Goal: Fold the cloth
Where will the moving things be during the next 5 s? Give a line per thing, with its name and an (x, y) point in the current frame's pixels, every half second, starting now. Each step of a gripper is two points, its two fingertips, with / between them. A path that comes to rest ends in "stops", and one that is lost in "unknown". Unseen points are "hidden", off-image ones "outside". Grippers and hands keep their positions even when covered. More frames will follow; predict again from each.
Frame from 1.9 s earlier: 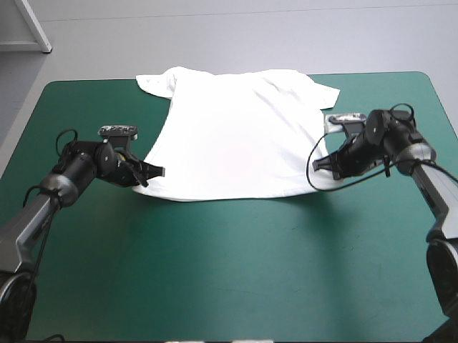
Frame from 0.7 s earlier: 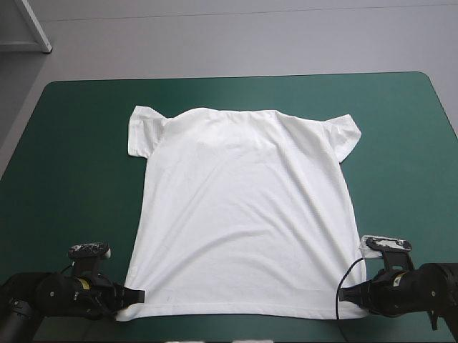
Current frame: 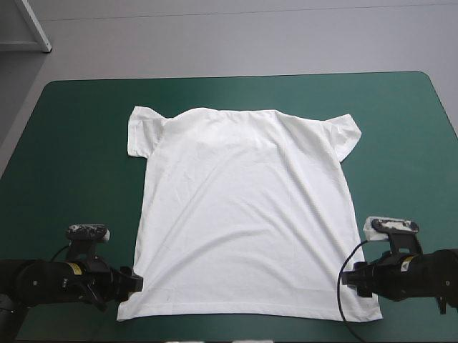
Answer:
white T-shirt: (248, 215) (248, 215) (248, 215) (248, 215) (248, 215) (248, 215) (248, 215) (248, 215) (248, 215) (248, 207) (246, 169)
left gripper: (129, 273)/(125, 297) (118, 176)/(113, 201) (150, 153)/(151, 171) (152, 146)/(155, 163) (149, 158)/(159, 171) (152, 169)/(155, 171) (152, 169)/(155, 171) (153, 169)/(156, 171) (153, 169)/(156, 171) (152, 154)/(154, 156) (134, 95)/(133, 99)
right gripper: (357, 268)/(363, 294) (382, 187)/(387, 215) (376, 163)/(380, 192) (376, 162)/(380, 191) (378, 161)/(383, 191) (383, 160)/(387, 189) (342, 137)/(341, 156) (339, 149)/(338, 162) (337, 161)/(335, 168) (336, 156)/(335, 158) (349, 99)/(349, 103)

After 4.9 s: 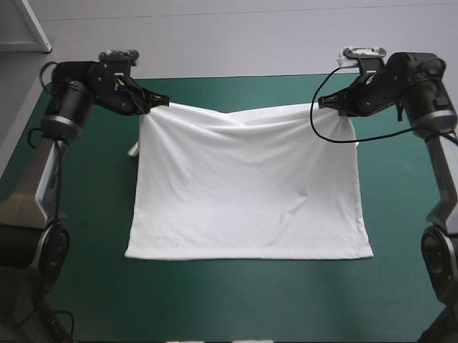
white T-shirt: (248, 183) (238, 121) (225, 153) (233, 167) (240, 164) (247, 161) (254, 159) (248, 191) (245, 212) stops
left gripper: (148, 107)/(147, 111) (85, 51)/(84, 57) (14, 50)/(12, 58) (63, 63)/(63, 69) (92, 105)/(91, 110) (120, 147)/(120, 151) (148, 190)/(149, 193) (138, 241)/(138, 244) (133, 263)/(131, 273) (124, 201)/(121, 224) (103, 197)/(108, 212)
right gripper: (340, 110)/(341, 114) (379, 60)/(380, 65) (425, 48)/(426, 55) (388, 59)/(389, 65) (374, 111)/(375, 116) (360, 163)/(360, 167) (346, 214)/(346, 218) (353, 241)/(354, 245) (356, 250)/(356, 261) (355, 199)/(359, 223) (361, 169)/(366, 197)

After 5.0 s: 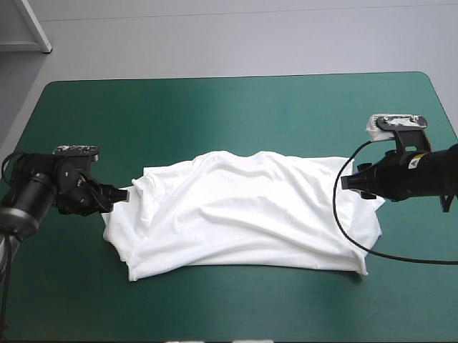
white T-shirt: (245, 212) (245, 212) (244, 212) (243, 212) (249, 212) (253, 212) stops
left gripper: (103, 197)/(108, 212) (100, 204)/(112, 212) (103, 210)/(107, 213) (101, 197)/(103, 200) (144, 185)/(145, 188) (177, 200)/(179, 202) (196, 197)/(195, 205) (185, 177)/(177, 195) (162, 175)/(151, 194) stops
right gripper: (361, 169)/(366, 197) (361, 169)/(366, 197) (362, 169)/(367, 197) (365, 169)/(370, 197) (365, 169)/(370, 197) (365, 169)/(370, 197) (365, 169)/(370, 197) (373, 176)/(369, 197) (385, 191)/(368, 198) (387, 201)/(366, 201) (382, 199)/(368, 199)

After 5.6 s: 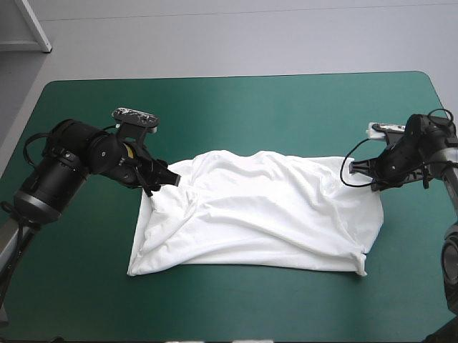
left gripper: (163, 175)/(151, 195) (162, 174)/(150, 195) (162, 174)/(149, 194) (161, 173)/(149, 194) (163, 174)/(150, 195) (152, 185)/(140, 208) (138, 198)/(129, 224) (147, 248)/(139, 270) (142, 258)/(148, 272) (143, 268)/(145, 271) (143, 268)/(145, 271)
right gripper: (376, 188)/(374, 190) (345, 194)/(342, 197) (314, 201)/(311, 203) (291, 204)/(284, 206) (299, 196)/(277, 197) (324, 215)/(312, 227) (352, 239)/(356, 264) (356, 255)/(363, 281) (356, 257)/(364, 282) (357, 257)/(364, 283) (350, 249)/(351, 268)

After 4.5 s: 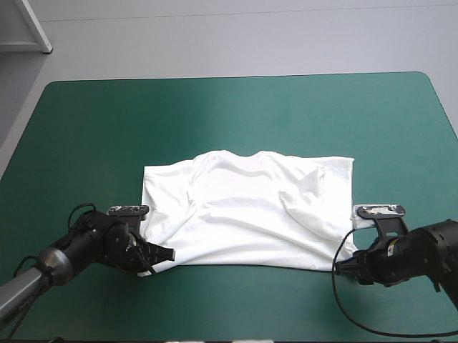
white T-shirt: (247, 212) (247, 212) (247, 212) (248, 212) (249, 201) (249, 185) (249, 175) (251, 165) (252, 167) stops
left gripper: (143, 268)/(145, 271) (143, 268)/(145, 271) (143, 268)/(145, 271) (145, 266)/(147, 269) (146, 229)/(147, 232) (152, 187)/(152, 190) (161, 164)/(161, 167) (160, 146)/(160, 150) (166, 136)/(163, 144) (172, 126)/(166, 138) (170, 133)/(166, 150)
right gripper: (357, 257)/(364, 283) (350, 248)/(350, 268) (348, 261)/(348, 269) (349, 261)/(349, 265) (353, 234)/(354, 237) (351, 202)/(352, 205) (346, 174)/(347, 177) (346, 149)/(346, 153) (346, 137)/(343, 145) (346, 126)/(340, 137) (356, 134)/(352, 152)

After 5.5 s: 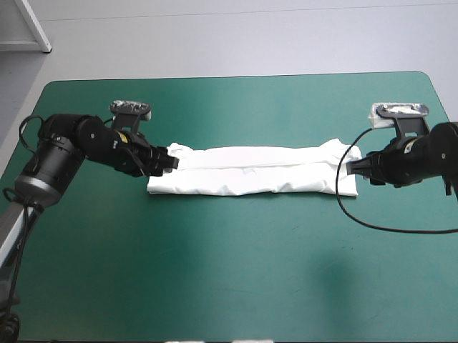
white T-shirt: (253, 170) (253, 170) (253, 170) (253, 170) (253, 170) (253, 170) (253, 170) (253, 170) (252, 170) (251, 162) (249, 153)
left gripper: (165, 152)/(162, 174) (159, 167)/(156, 188) (175, 158)/(173, 178) (222, 147)/(217, 157) (245, 165)/(242, 169) (254, 171)/(252, 174) (254, 171)/(252, 174) (254, 171)/(252, 174) (255, 171)/(253, 174) (256, 171)/(254, 173) (259, 170)/(256, 172)
right gripper: (371, 158)/(375, 184) (373, 166)/(376, 192) (371, 159)/(375, 186) (365, 160)/(368, 184) (366, 159)/(369, 183) (377, 148)/(374, 169) (362, 148)/(353, 169) (342, 148)/(334, 169) (334, 161)/(330, 168) (330, 136)/(327, 140) (319, 110)/(317, 115)

